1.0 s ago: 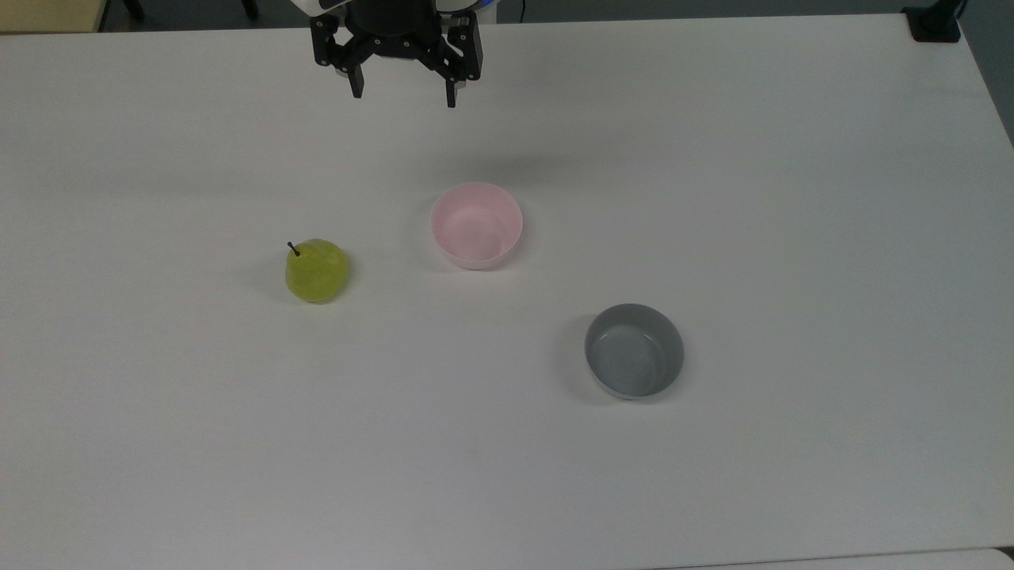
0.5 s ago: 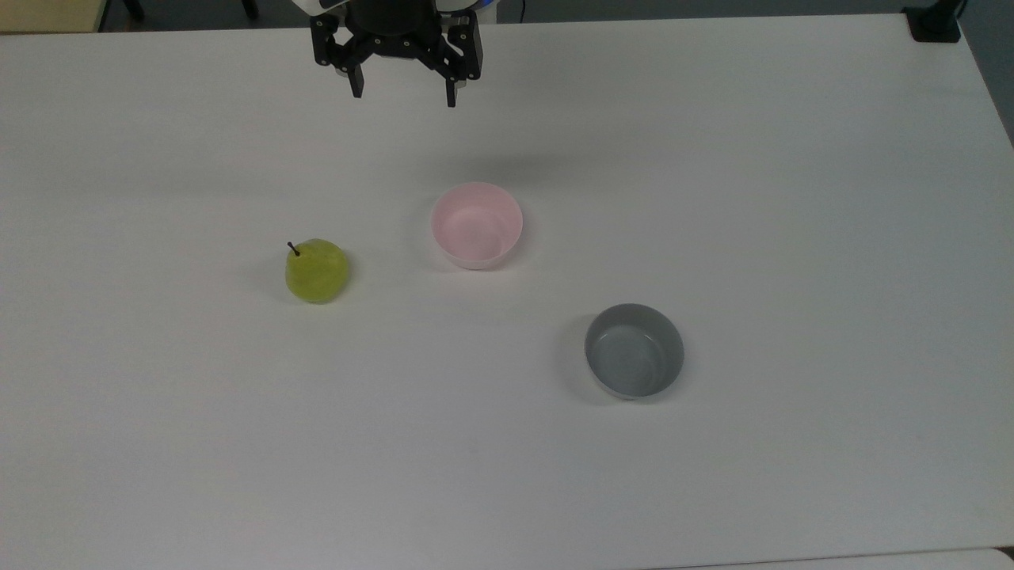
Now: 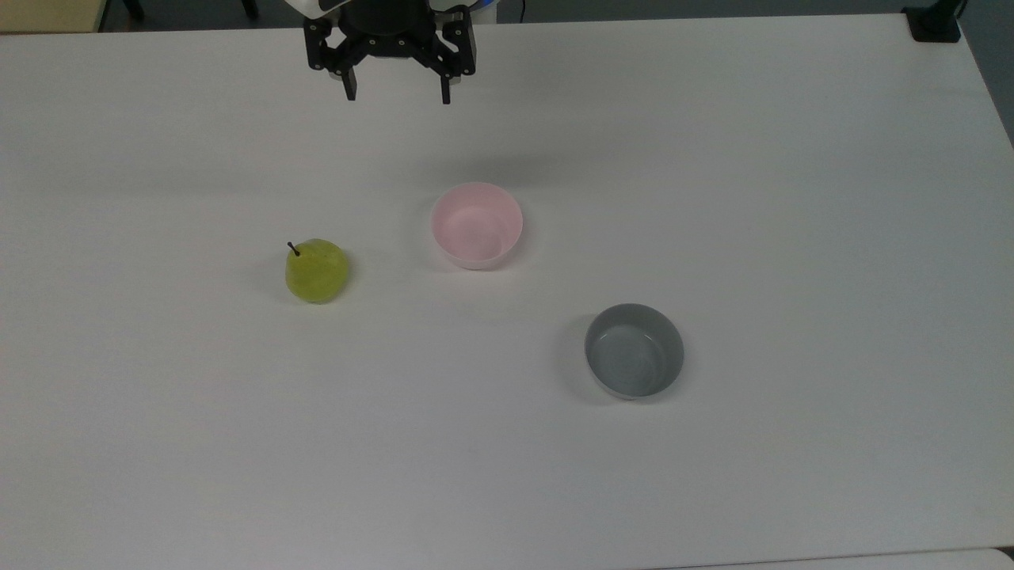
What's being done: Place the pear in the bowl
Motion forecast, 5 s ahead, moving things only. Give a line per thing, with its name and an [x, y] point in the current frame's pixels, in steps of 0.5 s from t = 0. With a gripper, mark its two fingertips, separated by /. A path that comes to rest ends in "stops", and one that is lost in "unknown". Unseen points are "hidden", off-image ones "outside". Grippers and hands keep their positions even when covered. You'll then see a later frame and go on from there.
green pear: [317, 271] [317, 271] [317, 271] [317, 271] [315, 274] [308, 265] [293, 215] [338, 183] [444, 181] [466, 207] [472, 219]
gripper: [355, 96]/[441, 98] [274, 109]/[360, 99] [257, 202]/[334, 191] [274, 261]/[343, 249] [281, 267]/[344, 255] [285, 262]/[338, 252] [258, 205]/[319, 200] [323, 171]/[387, 170] [425, 167]/[482, 161] [441, 197]/[494, 189] [449, 210]/[500, 202]

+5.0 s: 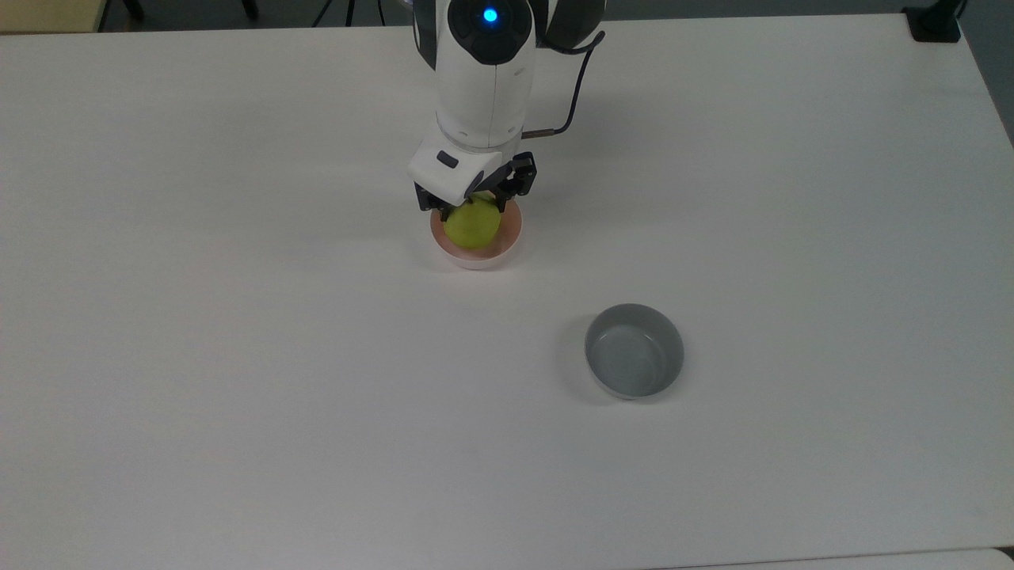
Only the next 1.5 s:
gripper: [449, 210]/[500, 202] [441, 209]/[507, 199] [416, 173]/[490, 165] [345, 78]/[429, 80]

